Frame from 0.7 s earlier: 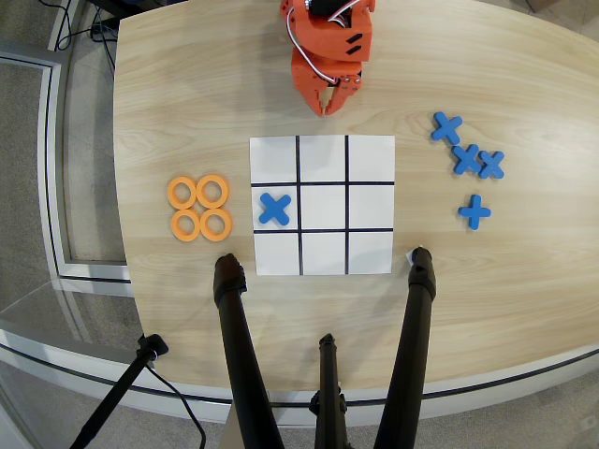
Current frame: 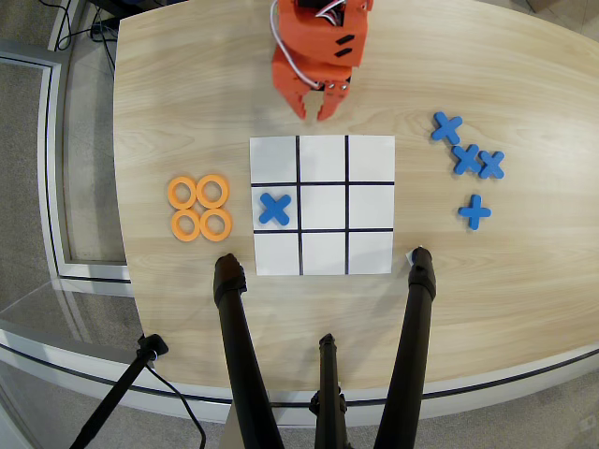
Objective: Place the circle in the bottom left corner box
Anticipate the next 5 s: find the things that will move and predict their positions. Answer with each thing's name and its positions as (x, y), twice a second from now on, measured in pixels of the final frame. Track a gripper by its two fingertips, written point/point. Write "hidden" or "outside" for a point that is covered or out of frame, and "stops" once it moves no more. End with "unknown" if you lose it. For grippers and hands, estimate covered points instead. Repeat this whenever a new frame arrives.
orange ring: (212, 191) (212, 191) (212, 191) (212, 191) (212, 191) (212, 174) (212, 157) hidden hidden hidden (373, 153)
gripper: (309, 116)/(316, 117) (249, 179)/(266, 187) (217, 195)/(233, 203) (216, 193)/(231, 202) (214, 188)/(229, 196) (217, 186)/(231, 194) (219, 144)/(234, 150) (224, 129)/(227, 130) (301, 123)/(304, 123) (400, 134)/(403, 134) (387, 153)/(390, 153)

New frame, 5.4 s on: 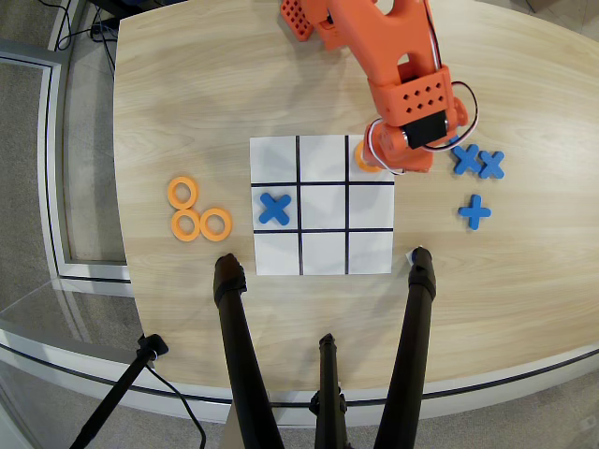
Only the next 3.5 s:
gripper: (384, 157)/(387, 157) (383, 159)/(386, 160) (383, 158)/(386, 159) (379, 153)/(388, 153) (387, 174)/(401, 175) (341, 130)/(355, 129) (319, 119)/(319, 119) (249, 79)/(249, 79)

